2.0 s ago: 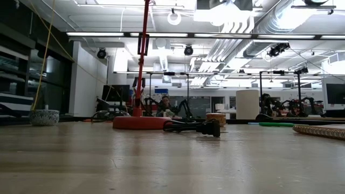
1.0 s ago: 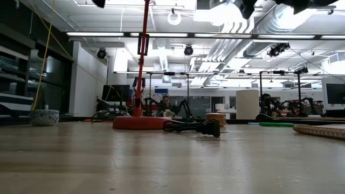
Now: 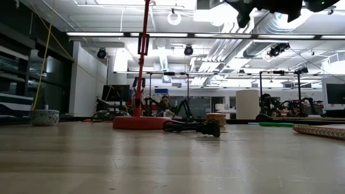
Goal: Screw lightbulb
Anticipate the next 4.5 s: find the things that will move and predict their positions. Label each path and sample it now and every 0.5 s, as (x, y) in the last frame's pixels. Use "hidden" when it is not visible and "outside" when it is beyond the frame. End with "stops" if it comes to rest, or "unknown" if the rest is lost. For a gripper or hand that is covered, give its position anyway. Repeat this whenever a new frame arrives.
red desk lamp: (141, 73) (143, 73) (145, 73) (147, 73) stops

